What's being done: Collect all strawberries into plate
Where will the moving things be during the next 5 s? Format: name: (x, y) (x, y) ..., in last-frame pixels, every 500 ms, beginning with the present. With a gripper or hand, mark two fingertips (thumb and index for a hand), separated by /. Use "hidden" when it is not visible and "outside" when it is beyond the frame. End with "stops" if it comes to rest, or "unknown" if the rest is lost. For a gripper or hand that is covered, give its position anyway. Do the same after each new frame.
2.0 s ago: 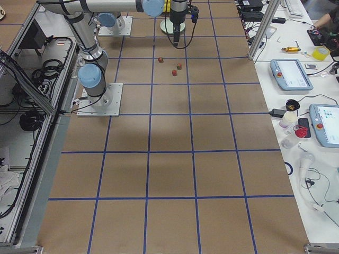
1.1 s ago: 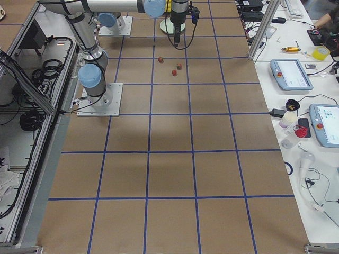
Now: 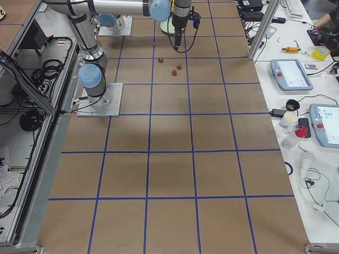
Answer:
red strawberry: (179, 66) (179, 66) (179, 66) (179, 66) (179, 66) (179, 66) (179, 66) (179, 66) (180, 59) (177, 47) (176, 48)
right gripper: (176, 50)/(176, 47) (178, 54)/(177, 52) (179, 59)/(178, 57) (181, 63)/(179, 61) (181, 65)/(179, 62) (181, 67)/(178, 64) (180, 68)/(178, 65) (180, 68)/(178, 65) (181, 60)/(179, 58) (178, 48)/(177, 46) (177, 50)/(176, 47)
person's hand: (316, 27)/(313, 26) (318, 28)/(315, 28) (320, 29)/(316, 29) (321, 29)/(318, 29) (322, 25)/(319, 25) (324, 22)/(321, 21) (325, 20)/(322, 19) (326, 21)/(324, 20) (326, 21)/(324, 20) (326, 21)/(324, 20) (326, 17)/(323, 16)

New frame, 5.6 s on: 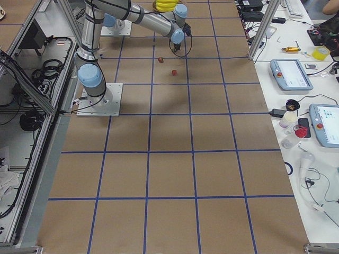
red strawberry: (174, 72) (174, 72) (174, 72) (174, 72) (174, 72) (174, 72) (174, 72) (175, 72) (175, 66) (174, 53) (174, 40)
right gripper: (175, 52)/(174, 48) (178, 57)/(177, 54) (178, 62)/(179, 58) (175, 66)/(177, 62) (171, 70)/(175, 66) (169, 74)/(174, 70) (172, 74)/(175, 71) (173, 73)/(176, 71) (174, 66)/(176, 64) (173, 54)/(176, 52) (173, 41)/(176, 39)
person's hand: (325, 13)/(323, 12) (325, 13)/(323, 12) (325, 13)/(323, 12) (325, 14)/(323, 13) (325, 14)/(323, 13) (325, 14)/(323, 13) (325, 15)/(323, 14) (322, 22)/(318, 22) (318, 29)/(314, 28) stops

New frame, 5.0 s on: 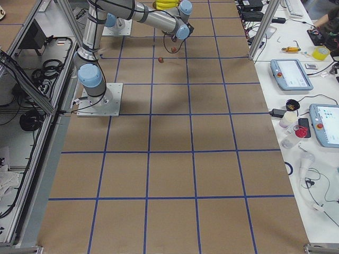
red strawberry: (160, 60) (160, 60) (160, 60) (160, 60) (160, 60) (160, 60) (160, 60) (161, 60) (161, 59) (164, 57) (166, 54)
right gripper: (173, 41)/(176, 39) (172, 42)/(175, 40) (170, 44)/(174, 41) (168, 48)/(172, 44) (165, 54)/(167, 51) (162, 61)/(163, 57) (161, 62)/(161, 59) (161, 62)/(161, 59) (162, 61)/(162, 58) (164, 59)/(164, 56) (167, 56)/(167, 53)

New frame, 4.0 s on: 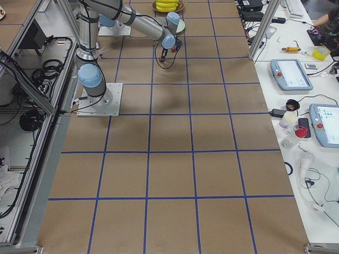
red strawberry: (162, 59) (164, 57) (166, 54) (168, 52) stops
right gripper: (162, 61)/(162, 58) (164, 59)/(164, 55) (167, 56)/(167, 53) (168, 55)/(168, 51) (170, 54)/(170, 51) (173, 54)/(173, 51) (177, 54)/(177, 50) stops
left gripper: outside outside outside outside outside outside outside (174, 38)/(177, 38) (173, 42)/(177, 41) (175, 35)/(178, 34) (175, 30)/(178, 29)

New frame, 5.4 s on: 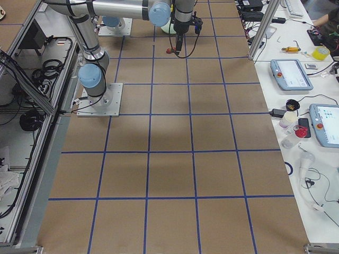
left gripper: (174, 26)/(177, 25) (174, 30)/(178, 29) (175, 33)/(178, 33) (174, 41)/(178, 41) (173, 49)/(176, 49) (173, 49)/(176, 48) (174, 42)/(177, 41) (174, 35)/(177, 34) (174, 28)/(177, 28) (174, 30)/(178, 29) (173, 34)/(177, 33)

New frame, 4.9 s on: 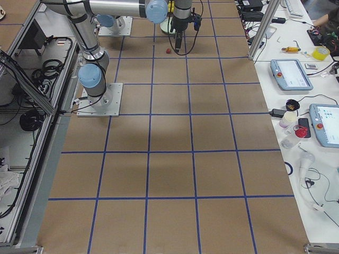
left gripper: (174, 31)/(178, 31) (170, 41)/(175, 41) (169, 46)/(173, 47) (168, 47)/(172, 48) (168, 49)/(171, 50) (169, 44)/(172, 45) (172, 35)/(175, 35) (174, 28)/(176, 28) (173, 26)/(176, 26) (173, 25)/(177, 25) (174, 23)/(177, 23)

